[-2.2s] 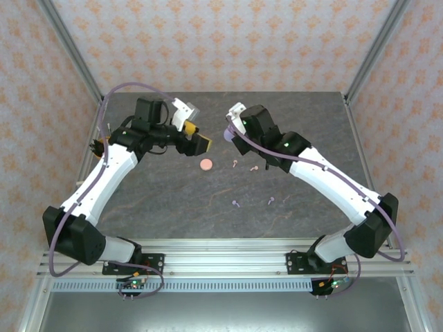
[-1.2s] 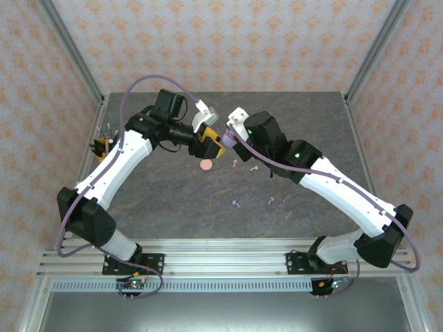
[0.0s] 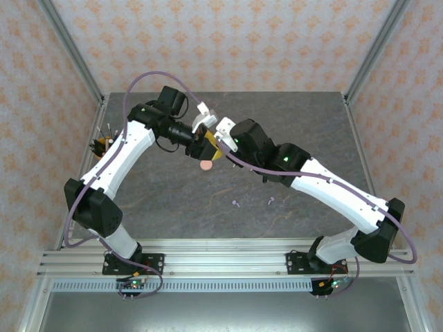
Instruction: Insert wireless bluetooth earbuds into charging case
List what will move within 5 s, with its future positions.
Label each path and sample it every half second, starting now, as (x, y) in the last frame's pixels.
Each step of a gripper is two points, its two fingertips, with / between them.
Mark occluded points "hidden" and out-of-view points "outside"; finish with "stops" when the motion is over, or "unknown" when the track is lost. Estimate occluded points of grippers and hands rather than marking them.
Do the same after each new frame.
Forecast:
purple charging case: (223, 145) hidden hidden hidden hidden hidden (221, 142) (218, 148) (214, 152) (210, 150) (207, 148)
left gripper: (224, 153)/(214, 136) (224, 153)/(214, 136) (224, 152)/(215, 136) (225, 152)/(216, 138) (225, 152)/(217, 139) (225, 152)/(217, 140) (225, 153)/(217, 140) (220, 157)/(212, 145) (215, 159)/(208, 149) (214, 157)/(205, 148) (212, 155)/(202, 148)
right gripper: (220, 149)/(224, 138) (219, 148)/(223, 137) (217, 147)/(221, 136) (216, 146)/(220, 136) (216, 146)/(220, 135) (216, 146)/(221, 135) (220, 145)/(224, 133) (245, 139)/(248, 132) (259, 143)/(262, 140) (250, 167)/(253, 162) (243, 184)/(246, 179)

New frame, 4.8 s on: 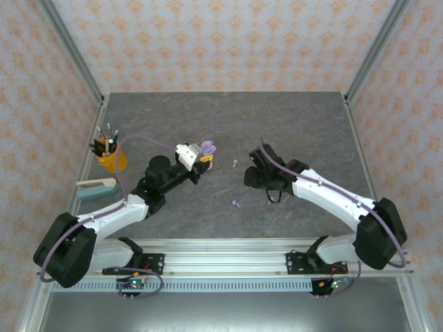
left gripper: (213, 156)/(203, 148) (210, 154)/(200, 147) (208, 152)/(196, 146) stops
right gripper: (245, 181)/(248, 175) (239, 189)/(244, 185) (234, 198)/(241, 195) (230, 204)/(239, 201) (230, 204)/(239, 201) (231, 204)/(238, 202) (233, 202)/(238, 200) (235, 198)/(240, 196) (233, 202)/(240, 200) stops

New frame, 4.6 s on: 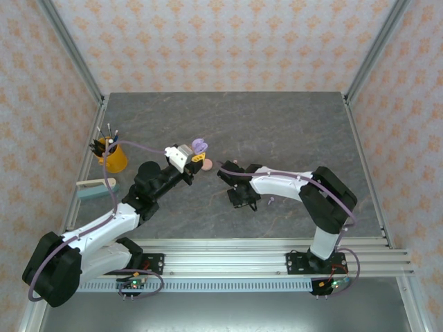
right gripper: (233, 203)/(239, 201) (233, 202)/(239, 201) (233, 201)/(239, 200) (233, 200)/(239, 200) (234, 201)/(239, 201) (234, 202)/(238, 202) (235, 202)/(238, 202) (236, 202)/(239, 202) (238, 198)/(241, 198) (243, 184)/(245, 183) (245, 154)/(247, 151)

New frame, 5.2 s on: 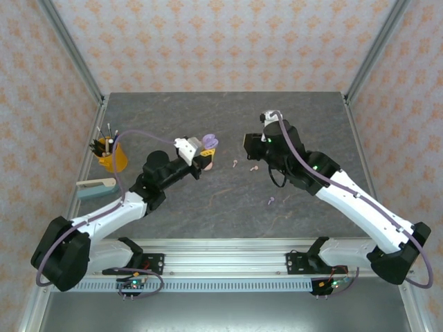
purple charging case: (210, 142) (223, 138) (225, 134) (226, 136) (228, 137) (228, 137) (228, 137) (228, 138) (228, 138) (227, 140) (222, 144)
left gripper: (215, 149)/(204, 143) (228, 145)/(217, 138) (229, 142)/(219, 135) (230, 144)/(220, 136) (230, 145)/(221, 137) (230, 145)/(221, 137) (231, 145)/(221, 137) (231, 146)/(221, 138) (231, 147)/(221, 138) (231, 148)/(221, 140) (227, 152)/(216, 145)
right gripper: (244, 140)/(245, 138) (231, 129)/(233, 127) (222, 135)/(224, 132) (223, 134)/(225, 131) (225, 132)/(226, 129) (225, 133)/(226, 130) (223, 135)/(226, 131) (223, 136)/(226, 131) (222, 137)/(226, 131) (243, 139)/(247, 134) (263, 178)/(268, 180)

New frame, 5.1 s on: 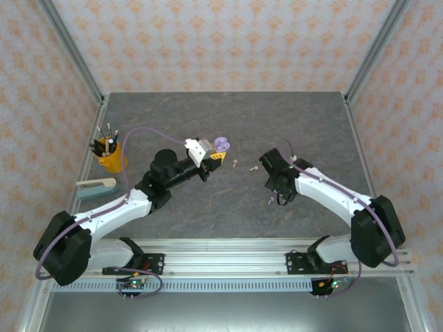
purple charging case: (221, 145) (221, 146) (221, 145) (220, 145) (220, 145) (220, 145) (221, 143) (223, 140) (225, 137) stops
purple earbud: (220, 148) (219, 149) (219, 148) (219, 147) (219, 147) (218, 148) (219, 146) (221, 143) (223, 140) stops
purple earbud: (271, 201) (271, 201) hidden hidden hidden hidden hidden hidden (233, 131) (230, 132) (226, 134)
left gripper: (226, 153)/(215, 146) (225, 153)/(214, 147) (225, 152)/(214, 146) (225, 151)/(214, 145) (225, 151)/(214, 145) (225, 152)/(213, 146) (225, 151)/(214, 144) (228, 148)/(216, 141) (230, 146)/(218, 138) stops
right gripper: (267, 186)/(272, 189) (265, 194)/(271, 198) (267, 198)/(272, 201) (269, 199)/(272, 201) (268, 198)/(271, 200) (263, 193)/(265, 194) (254, 177)/(256, 178) (246, 157)/(247, 156) (237, 137)/(238, 135) (231, 129)/(232, 127) (227, 131)/(228, 128)

